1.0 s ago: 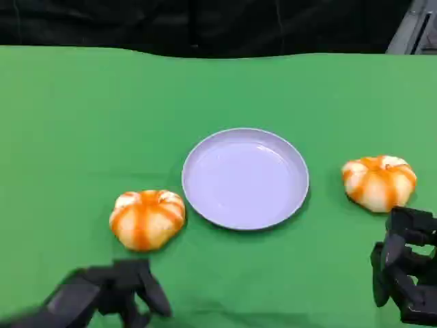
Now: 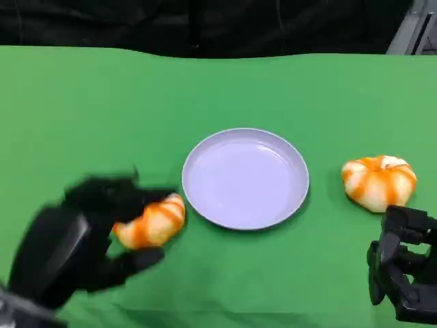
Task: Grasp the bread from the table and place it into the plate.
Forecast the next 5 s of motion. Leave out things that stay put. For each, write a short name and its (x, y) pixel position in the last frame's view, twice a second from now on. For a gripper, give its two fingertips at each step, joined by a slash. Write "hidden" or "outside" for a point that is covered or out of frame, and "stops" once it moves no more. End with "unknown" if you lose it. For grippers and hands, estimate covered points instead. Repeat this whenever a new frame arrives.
orange striped bread roll: (147, 220) (147, 220) (147, 220) (147, 220) (150, 217) (152, 215) (151, 215) (149, 218) (172, 184) (194, 150) (227, 141)
left gripper: (161, 254)/(174, 192) (159, 235)/(169, 150) (156, 249)/(163, 172) (150, 242)/(152, 172) (158, 241)/(154, 183) (165, 247)/(161, 192) (164, 246)/(161, 195) (159, 240)/(158, 204) (180, 211)/(178, 174) (201, 182)/(198, 145) (225, 178)/(235, 141)
right gripper: (384, 265)/(382, 261) (381, 269)/(378, 266) (381, 271)/(379, 267) (380, 272)/(378, 269) (379, 278)/(376, 275) (378, 278)/(374, 274) (378, 278)/(374, 274) (378, 277)/(374, 274) (376, 279)/(372, 275) (374, 280)/(370, 276) (368, 279)/(364, 274)

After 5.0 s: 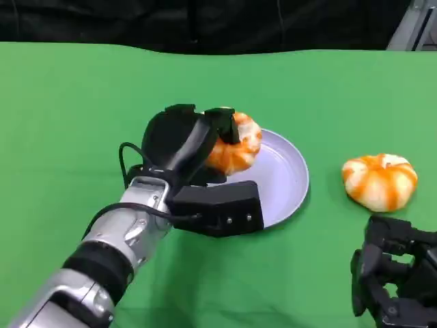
orange striped bread roll: (227, 141) (228, 157) (236, 138) (239, 133) (230, 152) (221, 173) (213, 191) stops
left gripper: (225, 178)/(235, 141) (220, 190)/(236, 160) (220, 193)/(242, 130) (216, 192)/(244, 125) (217, 195)/(242, 146) (230, 186)/(235, 158) (240, 177)/(230, 168) (236, 172)/(232, 167) (232, 167)/(234, 165) (182, 245)/(195, 230) (146, 284)/(156, 277)
right gripper: (368, 279)/(364, 274) (355, 290)/(350, 286) (354, 290)/(349, 286) (352, 291)/(347, 287) (352, 291)/(346, 287) (351, 291)/(346, 287) (351, 290)/(345, 286) (350, 290)/(344, 286) (349, 290)/(343, 286) (351, 285)/(346, 280) (354, 282)/(349, 278)

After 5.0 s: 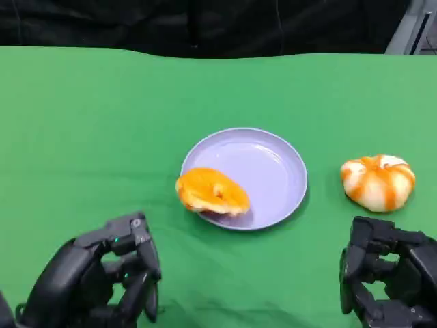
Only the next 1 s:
left gripper: (146, 284)/(156, 277) (135, 299)/(147, 298) (137, 321)/(146, 318)
right gripper: (354, 282)/(349, 278) (365, 273)/(361, 269) (365, 275)/(361, 271)

